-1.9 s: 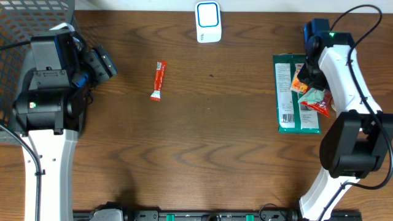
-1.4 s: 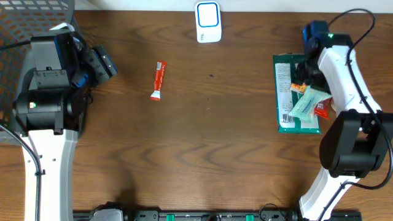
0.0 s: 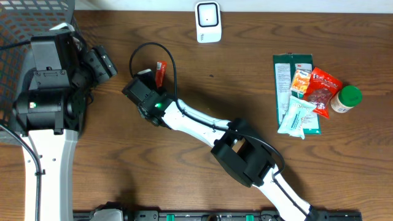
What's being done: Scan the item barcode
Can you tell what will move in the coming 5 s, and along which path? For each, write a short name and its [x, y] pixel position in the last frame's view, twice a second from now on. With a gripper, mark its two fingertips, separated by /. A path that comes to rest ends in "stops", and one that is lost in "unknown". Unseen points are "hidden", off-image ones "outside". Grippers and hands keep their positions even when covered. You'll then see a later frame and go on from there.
red stick sachet: [158, 80] [159, 80] [159, 80] hidden [204, 83] [210, 81] [212, 85] [208, 92] [205, 96] stops
robot's right gripper: [144, 99]/[160, 93] [152, 87]/[164, 83] [154, 91]/[164, 90] [162, 92]/[162, 92] [199, 89]/[199, 89] [221, 90]/[221, 90] [220, 101]/[220, 101] [211, 105]/[211, 105] [201, 112]/[209, 103] [195, 105]/[201, 100] [208, 107]/[211, 105]

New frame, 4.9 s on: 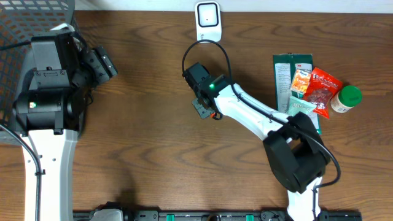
red stick sachet: [206, 98] hidden hidden [208, 98] hidden hidden [206, 100] [203, 102] [201, 104] stops
robot's right gripper: [207, 106]/[211, 103] [205, 110]/[210, 107] [204, 107]/[210, 104] [206, 104]/[212, 100] [204, 107]/[211, 102] [208, 107]/[213, 105] [214, 110]/[214, 110] [206, 102]/[206, 102] [201, 108]/[208, 107] [196, 116]/[205, 112] [198, 113]/[205, 110]

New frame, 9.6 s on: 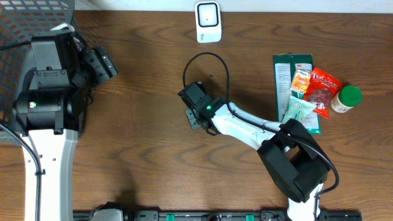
robot's right gripper: [196, 116]/[204, 112] [203, 113]/[203, 113] [201, 113]/[201, 113] [207, 101]/[207, 101] [194, 111]/[204, 109] [199, 108]/[207, 106] [194, 110]/[202, 108] [197, 111]/[201, 109] [198, 104]/[198, 104] [192, 100]/[203, 97] [194, 106]/[198, 105]

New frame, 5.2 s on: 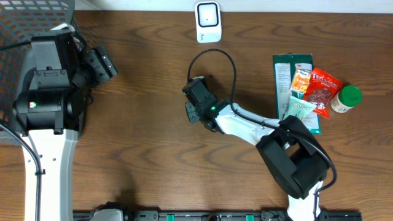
red stick sachet: hidden hidden [198, 105] [204, 94] [197, 100] [195, 104] stops
robot's left gripper: [77, 70]/[105, 56] [77, 70]/[105, 56] [77, 70]/[105, 56] [77, 70]/[105, 56] [77, 70]/[105, 56] [77, 70]/[105, 56] [77, 70]/[105, 56] [77, 69]/[105, 55] [151, 79]/[152, 78] [185, 90]/[186, 90] [187, 98]/[188, 98]
robot's right gripper: [196, 106]/[196, 106] [189, 95]/[203, 92] [198, 106]/[198, 106] [205, 93]/[205, 93] [195, 101]/[195, 101] [198, 104]/[200, 105] [203, 98]/[210, 99] [200, 108]/[209, 105] [203, 112]/[213, 109] [213, 106]/[220, 105] [209, 107]/[217, 106]

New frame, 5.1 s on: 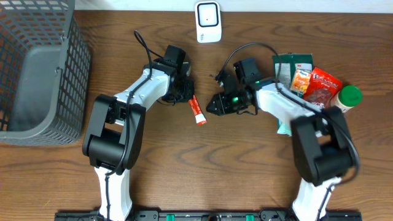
red stick sachet: [195, 104] [193, 105] [192, 106] [192, 107] [202, 107] [211, 108] [217, 108] [220, 106] [220, 106] [220, 105] [220, 101]
robot's left gripper: [187, 98]/[188, 98] [187, 99]/[188, 99] [187, 99]/[188, 99] [187, 99]/[188, 99] [186, 99]/[189, 98] [174, 85]/[180, 85] [147, 90]/[153, 89] [129, 92]/[140, 89] [132, 92]/[142, 89] stops
robot's right gripper: [207, 110]/[214, 109] [194, 115]/[199, 115] [192, 113]/[196, 113] [189, 114]/[189, 114] [203, 112]/[203, 112] [218, 112]/[218, 112] [223, 109]/[223, 109] [227, 103]/[233, 97] [231, 113]/[239, 108] [224, 115]/[231, 109] [226, 110]/[226, 110]

